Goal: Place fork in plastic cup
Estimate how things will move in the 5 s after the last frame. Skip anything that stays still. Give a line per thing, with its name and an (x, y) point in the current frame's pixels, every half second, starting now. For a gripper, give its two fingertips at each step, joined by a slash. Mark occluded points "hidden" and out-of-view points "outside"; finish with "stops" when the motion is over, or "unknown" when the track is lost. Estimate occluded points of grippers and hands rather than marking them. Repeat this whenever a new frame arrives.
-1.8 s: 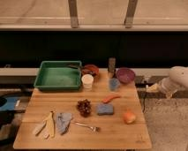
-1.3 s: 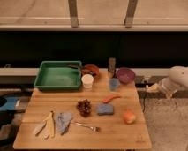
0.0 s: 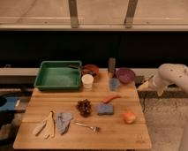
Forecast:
robot's right gripper: (141, 89)/(160, 94) (125, 90)/(142, 91) (117, 95)/(134, 94) (116, 96)/(133, 94) (104, 101)/(120, 95) (94, 108)/(109, 99) (91, 110)/(106, 101) (83, 120)/(96, 109) (81, 123)/(94, 111) (79, 126)/(91, 113) (77, 129)/(89, 117)

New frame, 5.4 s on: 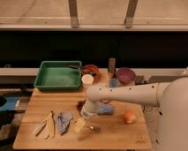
robot's right gripper: (77, 131)/(89, 119) (78, 133)/(90, 120) (79, 132)/(91, 118) (80, 131)/(91, 118) (80, 131)/(92, 117) (81, 127)/(94, 113) (81, 127)/(94, 113) (82, 130)/(95, 116) (81, 132)/(94, 117) (79, 134)/(93, 120) (83, 131)/(91, 122)

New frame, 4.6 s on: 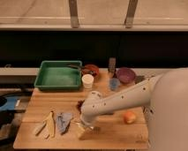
metal fork: (86, 126) (86, 126) (86, 128) (86, 128) (86, 128) (86, 128) (87, 125) (91, 115) (95, 104) (101, 92) (107, 86)
robot's right gripper: (79, 135)/(93, 120) (84, 131)/(90, 123) (87, 127)/(88, 126) (87, 127)/(88, 127) (87, 128)/(88, 127) (87, 128)/(88, 127) (88, 126)/(88, 125) (90, 120)/(91, 119) (98, 105)/(99, 105) (104, 93)/(105, 93) (111, 88)/(112, 87)

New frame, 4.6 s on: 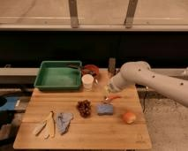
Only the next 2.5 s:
metal fork: (102, 89) (108, 85) (111, 81) (114, 77) (117, 75) (119, 74)
robot's right gripper: (105, 92)/(106, 92) (111, 88)/(112, 87) (113, 88)/(114, 88) (117, 80)/(118, 79) (121, 76)/(121, 76) (122, 76)/(123, 76)

